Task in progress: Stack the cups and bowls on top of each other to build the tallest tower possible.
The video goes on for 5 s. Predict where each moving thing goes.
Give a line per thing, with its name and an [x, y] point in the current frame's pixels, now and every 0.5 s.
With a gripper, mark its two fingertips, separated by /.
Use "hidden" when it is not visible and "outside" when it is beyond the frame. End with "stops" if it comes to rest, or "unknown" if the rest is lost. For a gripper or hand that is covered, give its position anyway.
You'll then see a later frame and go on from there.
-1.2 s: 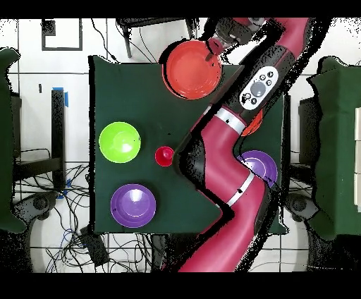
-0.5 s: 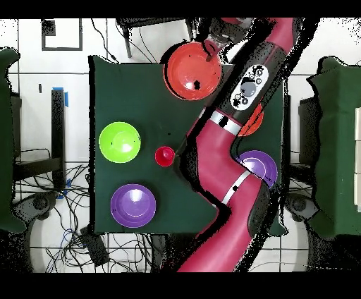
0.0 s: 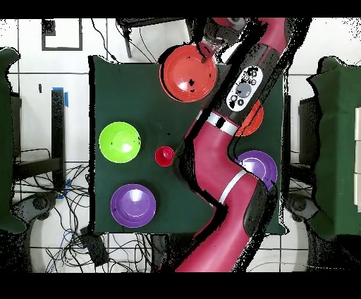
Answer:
large orange bowl: [188, 73] [189, 75] [188, 77] [186, 81] [185, 83] [184, 82] [182, 80] [180, 81] [180, 82] [181, 81] [183, 80]
gripper: [204, 60]/[204, 60] [204, 62]/[204, 62] [203, 64]/[203, 64] [202, 71]/[202, 71] [201, 73]/[201, 73] [200, 71]/[200, 71] [197, 69]/[197, 69] [196, 69]/[196, 69] [196, 73]/[196, 73] [197, 72]/[197, 72] [199, 71]/[199, 71]

